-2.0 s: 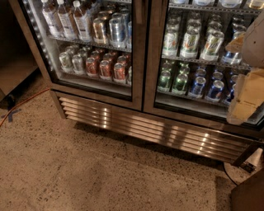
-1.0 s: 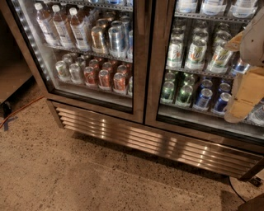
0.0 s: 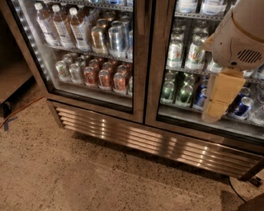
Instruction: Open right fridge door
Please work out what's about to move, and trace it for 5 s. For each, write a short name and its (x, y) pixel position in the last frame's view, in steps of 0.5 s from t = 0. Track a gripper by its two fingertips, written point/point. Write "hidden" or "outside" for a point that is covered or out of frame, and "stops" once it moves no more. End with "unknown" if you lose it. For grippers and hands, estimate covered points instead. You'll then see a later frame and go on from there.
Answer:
robot gripper: (203, 48)/(207, 120) (204, 61)/(203, 128) (197, 69)/(201, 132) (197, 69)/(208, 131) (200, 71)/(222, 132) (196, 70)/(219, 131) (196, 69)/(215, 130) (198, 70)/(213, 130) (190, 71)/(205, 131) (176, 74)/(193, 137) (171, 75)/(190, 138)

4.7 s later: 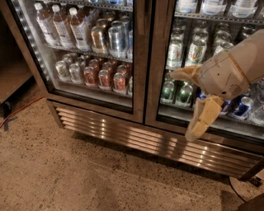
steel-framed glass fridge door: (207, 70) (207, 70) (208, 71) (209, 73) (209, 75) (202, 74) (196, 73) (191, 73) stops
robot gripper: (171, 75)/(189, 138) (171, 75)/(190, 138) (170, 75)/(191, 139) (169, 76)/(194, 140) (167, 77)/(196, 140) (169, 72)/(198, 137) (170, 68)/(199, 134) (169, 63)/(200, 131) (166, 58)/(198, 129) (154, 55)/(188, 129) (125, 60)/(164, 134)

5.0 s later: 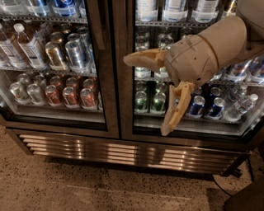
robot gripper: (125, 60)/(164, 134) (124, 68)/(160, 137) (122, 76)/(157, 140) (122, 81)/(154, 144) (125, 81)/(152, 148) (129, 79)/(150, 148) (132, 77)/(148, 148) (133, 70)/(146, 146) (132, 64)/(143, 144) (132, 64)/(142, 144) (134, 65)/(139, 141)

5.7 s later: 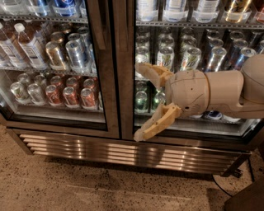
steel-framed glass fridge door: (191, 73) (191, 75) (190, 81) (190, 81) (190, 81) (190, 81) (190, 81) (190, 81) (190, 81) (194, 87) (207, 92)
robot gripper: (137, 67)/(137, 138) (136, 67)/(136, 138) (136, 67)/(136, 138) (136, 59)/(134, 134) (137, 51)/(132, 129) (136, 52)/(131, 130) (135, 53)/(129, 131) (137, 52)/(127, 131) (142, 50)/(123, 130) (145, 50)/(123, 129) (154, 49)/(125, 125)

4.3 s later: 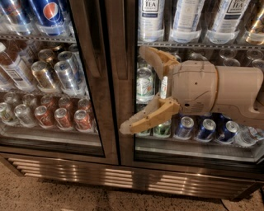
steel-framed glass fridge door: (190, 86) (203, 91) (207, 92) (207, 92) (207, 92) (205, 90) (203, 88) (201, 85) (199, 81) (199, 77) (199, 76)
robot gripper: (141, 50)/(123, 130) (151, 50)/(124, 126) (154, 49)/(122, 111) (154, 49)/(120, 90) (154, 49)/(128, 76) (148, 50)/(125, 77) (145, 52)/(124, 77) (143, 53)/(125, 77) (144, 52)/(125, 77) (149, 51)/(127, 76) (151, 51)/(128, 75)

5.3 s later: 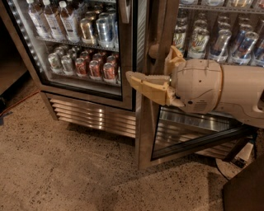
steel-framed glass fridge door: (199, 76) (199, 76) (199, 76) (199, 76) (199, 76) (200, 76) (201, 77) (202, 78) stops
robot gripper: (151, 51)/(128, 75) (151, 51)/(126, 77) (151, 51)/(125, 102) (151, 51)/(125, 124) (151, 51)/(129, 123) (156, 50)/(136, 120) (170, 47)/(147, 117) (185, 43)/(158, 114) (191, 39)/(157, 111) (191, 34)/(151, 109) (192, 29)/(145, 107)

